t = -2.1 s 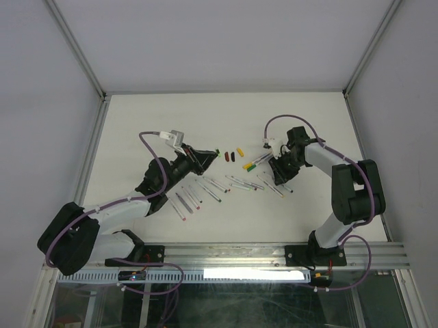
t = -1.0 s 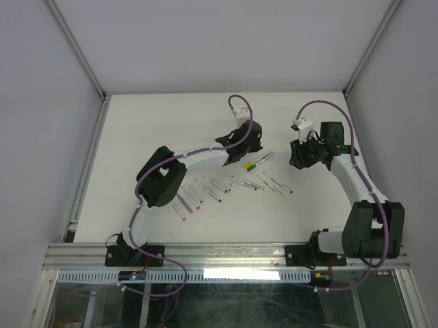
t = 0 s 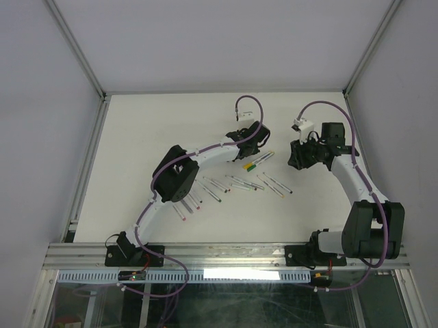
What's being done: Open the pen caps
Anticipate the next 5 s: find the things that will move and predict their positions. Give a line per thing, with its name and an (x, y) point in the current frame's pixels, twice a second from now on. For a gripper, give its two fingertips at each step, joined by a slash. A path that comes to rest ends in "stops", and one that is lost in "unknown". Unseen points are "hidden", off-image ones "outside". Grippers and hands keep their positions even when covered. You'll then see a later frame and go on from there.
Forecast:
robot's left gripper: (248, 150)/(251, 149) (248, 150)/(252, 149) (247, 142)/(252, 142) (213, 153)/(234, 161) (209, 153)/(229, 162) (208, 151)/(228, 161) stops
robot's right gripper: (289, 162)/(295, 159) (289, 162)/(295, 159) (286, 163)/(291, 159) (273, 172)/(272, 155) (260, 164)/(257, 157) (261, 166)/(258, 161) (260, 166)/(258, 162) (261, 167)/(260, 164) stops

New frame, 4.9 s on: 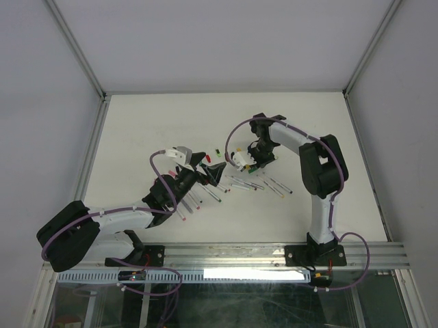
green pen cap: (253, 169) (252, 168) (253, 161) (247, 160) (244, 156) (244, 157) (244, 159) (242, 152) (243, 148) (242, 147) (239, 148)
white pen with green tip: (266, 163) (266, 163) (267, 157) (258, 168) (254, 172) (252, 174) (251, 176) (250, 165) stops
robot's left gripper: (205, 153)/(225, 162) (205, 153)/(224, 162) (205, 153)/(224, 162) (209, 151)/(223, 158) (230, 155)/(239, 158) (240, 154)/(246, 155) (245, 153)/(245, 153) (242, 148)/(242, 148) (242, 141)/(243, 141) (229, 153)/(241, 149) (236, 152)/(240, 154)
robot's right gripper: (262, 167)/(261, 166) (261, 166)/(260, 165) (262, 160)/(262, 159) (253, 155)/(253, 154) (250, 165)/(250, 165) (247, 167)/(247, 166) (247, 168)/(246, 167) (245, 173)/(245, 170) (245, 168)/(246, 167) (245, 169)/(245, 169) (244, 172)/(244, 172)

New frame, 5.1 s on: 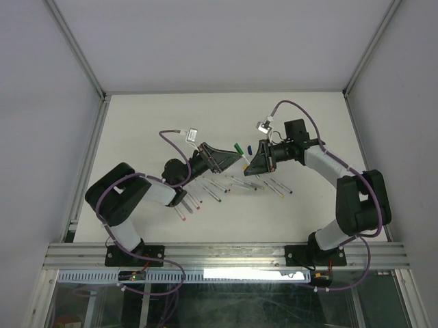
white pen with green tip: (250, 165) (246, 165) (243, 165) (256, 165) (281, 165) (285, 173) (283, 179) stops
robot's left gripper: (237, 153)/(241, 154) (241, 150)/(242, 151) (232, 134)/(232, 135) (177, 94)/(178, 95) (204, 128)/(205, 128) (217, 144)/(218, 145) (219, 146)/(220, 147) (224, 150)/(224, 150) (235, 151)/(236, 152) (253, 146)/(255, 146) (261, 144)/(263, 144)
robot's right gripper: (244, 173)/(244, 173) (241, 176)/(241, 175) (237, 169)/(237, 168) (244, 175)/(244, 174) (282, 168)/(283, 167) (287, 182)/(288, 181) (286, 185)/(289, 183) (286, 185)/(290, 183) (287, 183)/(291, 180) (290, 173)/(295, 170) (294, 163)/(300, 159)

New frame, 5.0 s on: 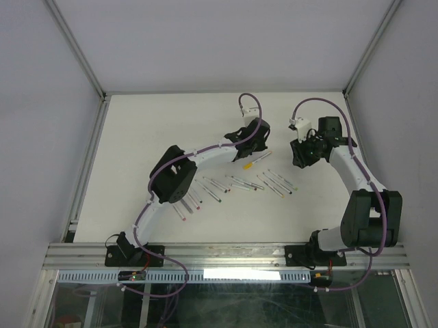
yellow pen cap: (248, 165) (248, 165) (248, 165) (248, 165) (248, 165) (248, 165) (248, 165) (249, 166) (248, 165) (248, 164) (246, 152)
robot's left gripper: (261, 144)/(263, 144) (259, 145)/(261, 145) (257, 148)/(260, 147) (257, 147)/(262, 147) (250, 137)/(257, 138) (212, 154)/(232, 165) (206, 157)/(225, 167) (203, 157)/(222, 167) (202, 157)/(221, 167) (201, 156)/(220, 166) (204, 151)/(216, 157)
robot's right gripper: (294, 163)/(300, 159) (294, 162)/(300, 159) (295, 162)/(300, 159) (294, 162)/(300, 159) (289, 160)/(294, 156) (274, 171)/(273, 157) (259, 163)/(255, 155) (258, 166)/(255, 161) (257, 164)/(257, 162) (257, 163)/(256, 162) (255, 153)/(255, 151)

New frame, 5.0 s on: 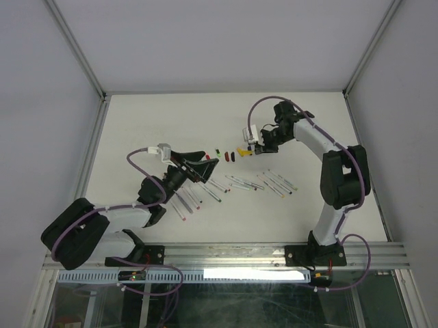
yellow pen cap: (246, 152) (240, 146) (235, 142) (234, 142) (233, 144) (231, 148) (199, 128) (183, 131) hidden hidden hidden
white pen with yellow tip: (261, 151) (252, 150) (246, 150) (245, 151) (244, 152) (243, 156) (250, 155) (281, 151) (295, 160) (290, 172) (288, 176)
robot's left gripper: (204, 152)/(217, 158) (220, 145)/(228, 143) (229, 136)/(236, 134) (234, 137)/(235, 136) (234, 142)/(235, 142) (235, 143)/(236, 143) (181, 104)/(182, 104) (181, 133)/(182, 132) (196, 146)/(197, 146) (211, 154)/(212, 155) (222, 154)/(223, 155)
robot's right gripper: (256, 153)/(255, 152) (246, 144)/(246, 143) (239, 147)/(239, 146) (237, 146)/(237, 145) (237, 158)/(239, 149) (234, 162)/(234, 162) (238, 163)/(238, 162) (280, 149)/(281, 148) (291, 167)/(291, 167) (286, 175)/(288, 174) (285, 175)/(289, 173)

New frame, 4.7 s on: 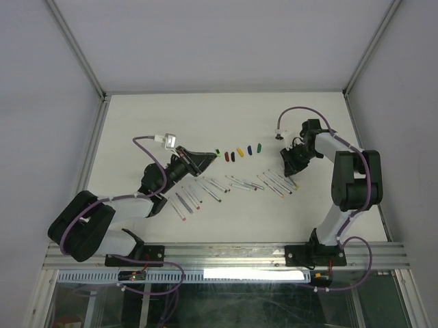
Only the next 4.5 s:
robot's left gripper: (215, 154)/(216, 154) (229, 154)/(230, 155) (247, 150)/(249, 150) (267, 144)/(268, 144) (271, 148)/(273, 147) (270, 147)/(273, 147) (269, 147)/(274, 147) (263, 135)/(273, 137) (200, 112)/(224, 121) (166, 100)/(192, 107)
robot's right gripper: (286, 175)/(288, 173) (286, 175)/(289, 172) (286, 171)/(290, 168) (302, 148)/(307, 145) (308, 142)/(313, 140) (306, 142)/(312, 140) (306, 142)/(312, 140) (305, 146)/(316, 140) (311, 123)/(331, 108) (315, 103)/(337, 90)

